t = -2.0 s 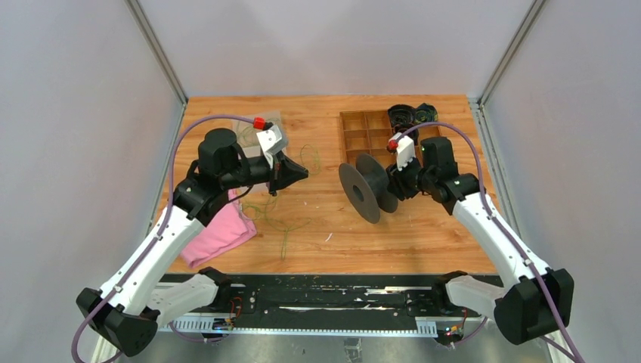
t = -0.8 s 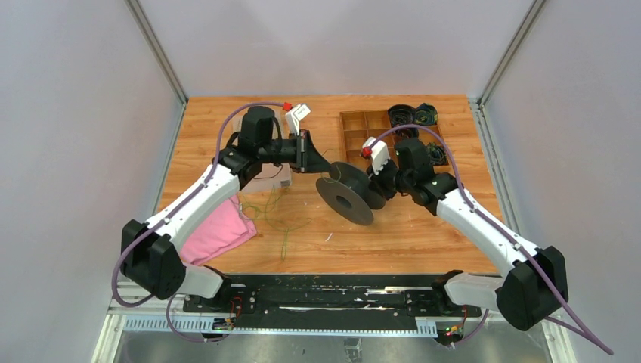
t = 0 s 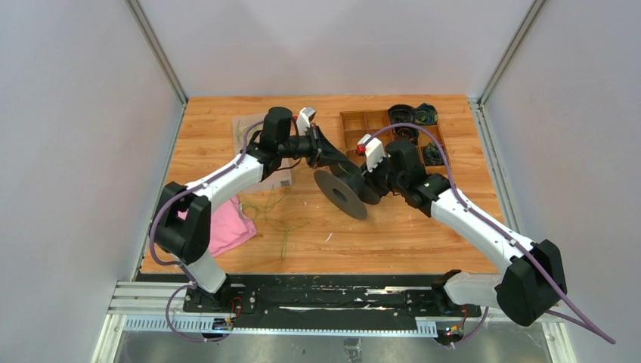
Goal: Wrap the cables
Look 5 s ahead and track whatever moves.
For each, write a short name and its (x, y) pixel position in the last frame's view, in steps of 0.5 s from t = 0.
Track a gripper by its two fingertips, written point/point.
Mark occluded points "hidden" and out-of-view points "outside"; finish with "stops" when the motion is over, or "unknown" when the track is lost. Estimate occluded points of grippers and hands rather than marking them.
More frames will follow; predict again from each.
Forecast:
robot's right gripper: (365, 182)/(366, 181) (359, 182)/(365, 175) (355, 182)/(364, 171) (354, 176)/(363, 165) (352, 172)/(361, 162) (352, 170)/(359, 161) (349, 172)/(357, 161) (350, 177)/(359, 165) (355, 178)/(364, 166) (357, 177)/(363, 169) (359, 170)/(360, 169)

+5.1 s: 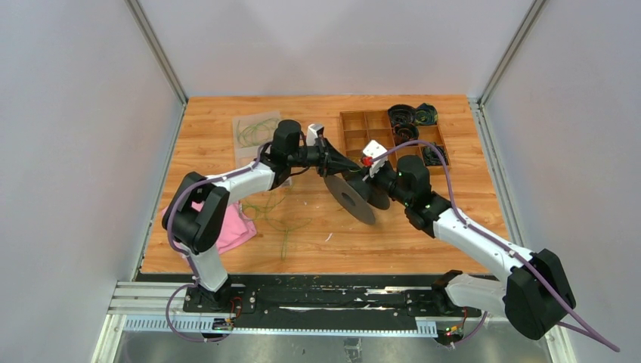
robot's left gripper: (357, 166)/(357, 166) (354, 161)/(354, 161) (352, 151)/(352, 151) (354, 142)/(354, 142) (346, 134)/(346, 134) (341, 131)/(341, 131) (359, 138)/(359, 138) (358, 140)/(358, 140) (358, 142)/(358, 142) (358, 143)/(358, 142) (333, 119)/(336, 113)
robot's right gripper: (359, 170)/(360, 168) (358, 169)/(361, 166) (362, 182)/(374, 167) (375, 183)/(382, 175) (378, 183)/(380, 182) (381, 183)/(382, 183) (373, 183)/(388, 174) (366, 171)/(380, 155) (357, 160)/(364, 150) (358, 156)/(358, 155) (365, 159)/(365, 158)

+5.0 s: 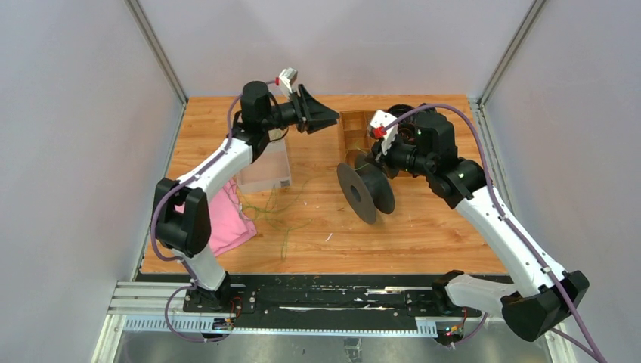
robot's left gripper: (337, 122)/(340, 115) (331, 114)/(332, 130) (353, 129)/(348, 144) (359, 137)/(354, 152) (362, 150)/(359, 155) (359, 152)/(359, 152) (357, 141)/(357, 141) (331, 126)/(331, 126) (311, 134)/(311, 134) (330, 153)/(330, 153) (350, 157)/(350, 157)
robot's right gripper: (364, 158)/(365, 157) (364, 165)/(364, 164) (362, 167)/(362, 166) (360, 166)/(360, 165) (360, 166)/(360, 165) (367, 164)/(368, 163) (378, 163)/(378, 162) (366, 156)/(367, 155) (358, 155)/(358, 154) (372, 177)/(373, 176) (380, 186)/(388, 177)

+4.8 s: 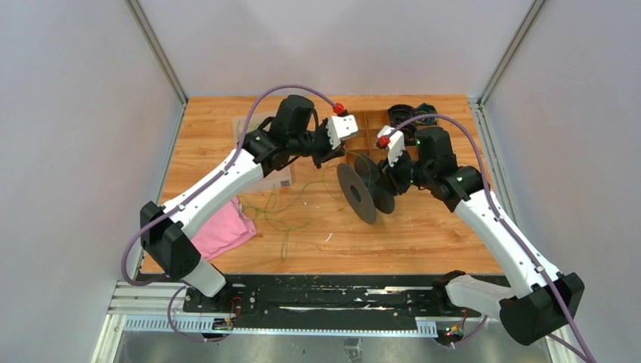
robot's left gripper: (345, 153)/(345, 153) (360, 156)/(360, 156) (364, 153)/(364, 153) (359, 159)/(359, 159) (358, 158)/(358, 158) (358, 158)/(358, 158) (358, 158)/(358, 158) (358, 159)/(358, 159) (358, 155)/(358, 155) (354, 154)/(354, 154) (353, 159)/(353, 159)
robot's right gripper: (376, 183)/(380, 176) (387, 186)/(399, 176) (381, 183)/(393, 173) (382, 183)/(394, 175) (378, 182)/(389, 175) (378, 182)/(386, 176) (384, 189)/(395, 181) (381, 188)/(382, 187) (376, 182)/(376, 182) (378, 179)/(379, 179) (376, 176)/(380, 174)

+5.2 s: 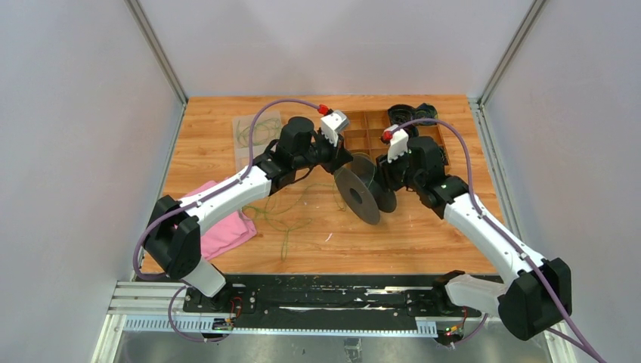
black spool: (366, 189) (366, 189) (366, 189) (366, 189) (367, 191) (368, 192) (368, 192) (368, 191) (370, 184) (370, 174) (370, 164)
robot's left gripper: (353, 157)/(353, 157) (351, 156)/(351, 156) (351, 156)/(351, 156) (352, 158)/(352, 158) (352, 158)/(352, 158) (352, 158)/(352, 158) (353, 159)/(353, 159) (353, 159)/(353, 159) (350, 163)/(350, 163) (342, 160)/(343, 161) (313, 139)/(324, 154)
robot's right gripper: (374, 177)/(382, 172) (377, 180)/(390, 171) (368, 180)/(382, 172) (366, 175)/(379, 168) (369, 171)/(380, 166) (370, 171)/(379, 167) (373, 172)/(380, 168) (373, 173)/(379, 170) (376, 171)/(377, 171) (371, 173)/(372, 172) (372, 155)/(373, 154)

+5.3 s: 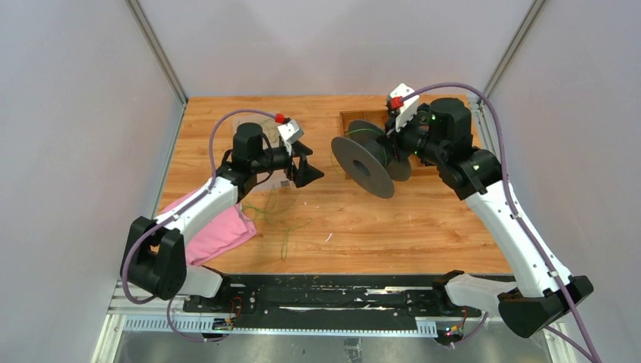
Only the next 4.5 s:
black spool: (371, 158) (370, 153) (371, 150) (374, 147) (374, 140) (377, 129) (385, 140) (389, 155) (384, 169) (377, 180)
thin green cable: (287, 207) (290, 208) (290, 208) (291, 208) (292, 211) (297, 219) (304, 232) (314, 233) (316, 229) (315, 225)
robot's left gripper: (313, 153)/(324, 173) (336, 165)/(344, 189) (340, 164)/(347, 184) (345, 165)/(350, 180) (348, 180)/(348, 180) (354, 206)/(354, 206) (374, 203)/(374, 203) (378, 193)/(378, 193) (368, 175)/(368, 175) (349, 153)/(349, 153)
robot's right gripper: (376, 139)/(377, 138) (377, 133)/(378, 132) (381, 126)/(382, 126) (385, 124)/(387, 123) (386, 117)/(387, 117) (390, 108)/(391, 108) (395, 123)/(396, 122) (394, 135)/(396, 135) (390, 148)/(391, 148) (379, 162)/(379, 161)

